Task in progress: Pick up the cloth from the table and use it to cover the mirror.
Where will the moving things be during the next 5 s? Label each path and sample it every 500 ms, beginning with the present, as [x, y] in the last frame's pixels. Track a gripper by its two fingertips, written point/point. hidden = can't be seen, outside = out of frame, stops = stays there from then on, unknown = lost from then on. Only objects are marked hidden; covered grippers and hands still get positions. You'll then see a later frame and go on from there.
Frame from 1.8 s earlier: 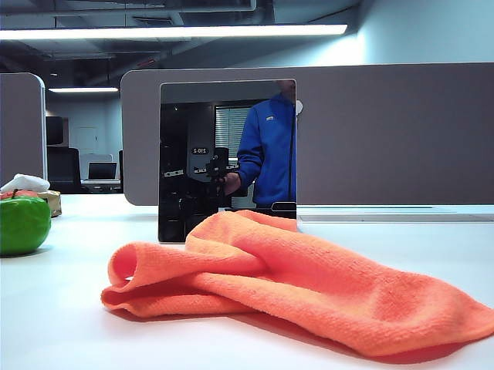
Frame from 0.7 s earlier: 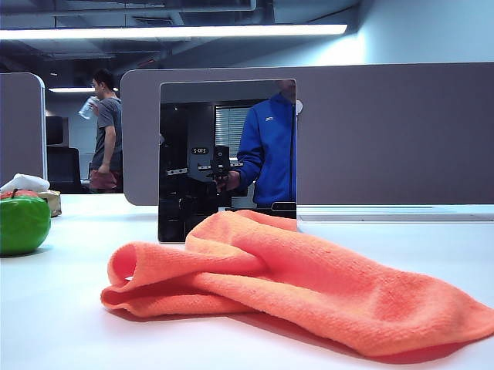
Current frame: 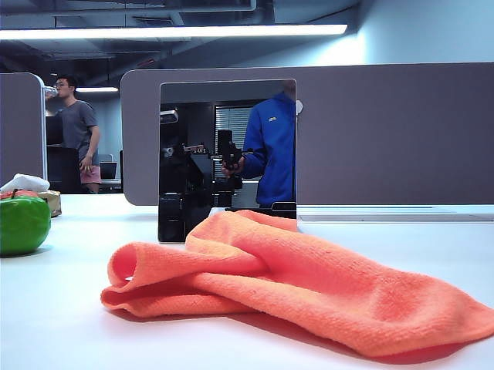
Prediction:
robot's left gripper: outside [25, 78]/[26, 77] [78, 82]/[78, 81] [41, 181]/[57, 167] [16, 228]/[33, 217] [72, 236]/[89, 235] [93, 257]/[113, 262] [98, 257]/[123, 267] [117, 258]/[130, 263] [139, 244]/[139, 244] [158, 186]/[159, 186]
robot's right gripper: outside outside outside [355, 70]/[355, 70] [357, 73]/[357, 73] [357, 73]/[357, 73] [353, 76]/[353, 76] [346, 90]/[346, 90] stops

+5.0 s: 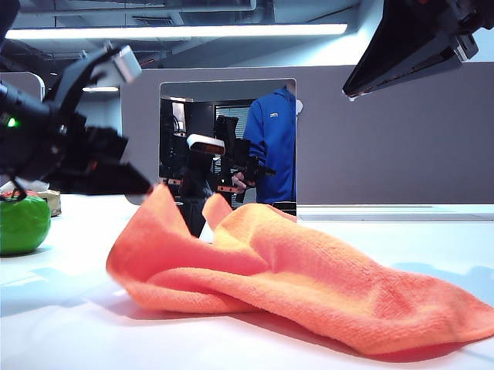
robot's left gripper: [156, 195]/[157, 195] [140, 93]/[141, 93] [111, 170]/[132, 143] [99, 200]/[119, 159] [89, 221]/[115, 179] [82, 228]/[110, 186] [87, 235]/[115, 194] [101, 240]/[126, 200] [103, 244]/[127, 204] [110, 253]/[134, 213] [119, 264]/[142, 225]
robot's right gripper: [345, 92]/[345, 92] [331, 124]/[331, 124] [330, 130]/[330, 130] [331, 132]/[331, 132] [331, 133]/[331, 133] [331, 132]/[331, 132] [329, 131]/[329, 131] [331, 140]/[331, 140] stops

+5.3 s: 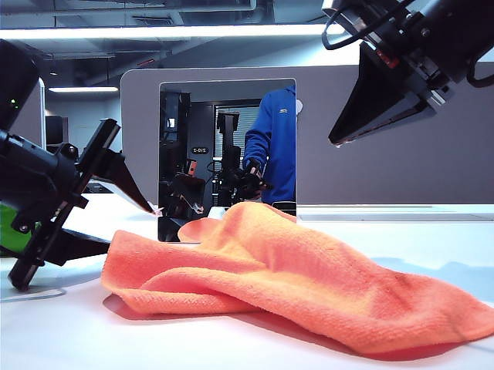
orange cloth: [294, 279] [293, 278] [290, 274] [278, 258] [222, 222] [193, 201] [186, 189] [150, 127] [148, 81] [144, 81] [157, 93]
robot's left gripper: [134, 258]/[154, 221] [144, 238]/[146, 236] [164, 208]/[165, 207] [182, 155]/[182, 154] [172, 29]/[172, 28] outside outside outside outside stops
robot's right gripper: [330, 142]/[330, 142] [330, 142]/[330, 142] [328, 137]/[328, 137] [334, 133]/[334, 133] [329, 115]/[329, 115] [309, 107]/[323, 111] [297, 107]/[316, 118] [285, 92]/[305, 111] [265, 45]/[282, 78] [255, 4]/[272, 34] outside/[259, 3]

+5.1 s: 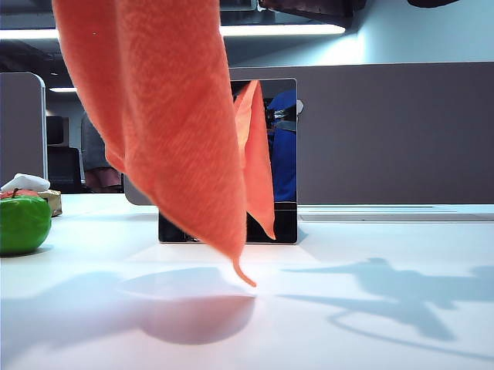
orange cloth: [161, 96] [189, 100] [203, 119] [215, 143] [192, 151] [196, 147] [201, 132] [206, 116] [205, 104] [209, 101] [207, 96]
robot's right gripper: outside/[259, 3] outside outside outside outside outside outside/[203, 26] [203, 31]/[220, 69] [236, 84]/[254, 108] [242, 97]/[260, 119] [243, 101]/[261, 121]

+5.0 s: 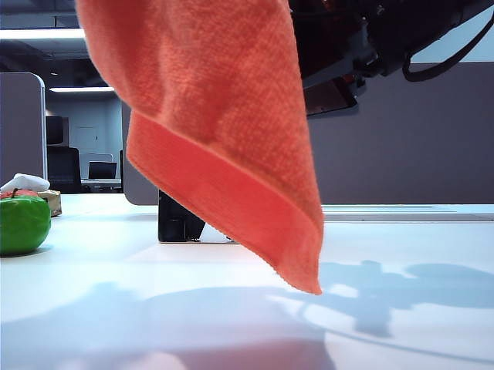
orange cloth: [208, 96] [198, 91] [204, 91] [200, 92] [202, 92] [199, 92] [202, 92] [205, 92] [201, 92] [194, 89] [167, 88]
robot's right gripper: [243, 101]/[261, 121] [244, 100]/[258, 118] [240, 111]/[255, 129] [237, 122]/[252, 139] [233, 114]/[246, 129] [236, 115]/[242, 124] [239, 120]/[239, 120] [241, 120]/[241, 120] [243, 116]/[243, 116] [266, 100]/[267, 100] [295, 67]/[295, 67]

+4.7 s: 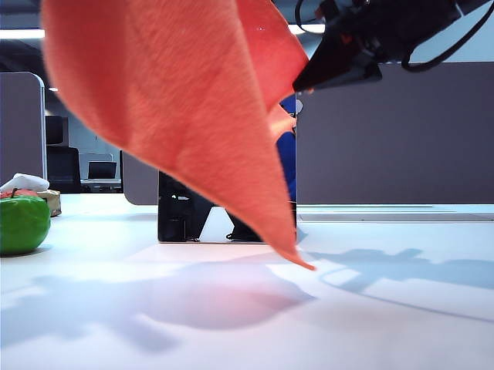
orange cloth: [184, 83] [156, 91] [170, 93] [193, 100] [210, 132] [200, 138] [213, 139] [226, 135] [231, 132] [237, 131] [233, 136]
robot's left gripper: outside outside outside outside outside [106, 40]/[107, 40] [113, 56]/[114, 56] [126, 58]/[127, 58] [133, 59]/[134, 59] [135, 56]/[136, 55] [138, 60]/[138, 60]
robot's right gripper: [285, 92]/[285, 93] [298, 48]/[299, 48] [306, 16]/[307, 17] outside [321, 19]/[321, 19] [314, 59]/[314, 59] [316, 41]/[317, 41] [320, 34]/[320, 34] [321, 40]/[322, 40] [323, 30]/[323, 30] [319, 42]/[319, 42]

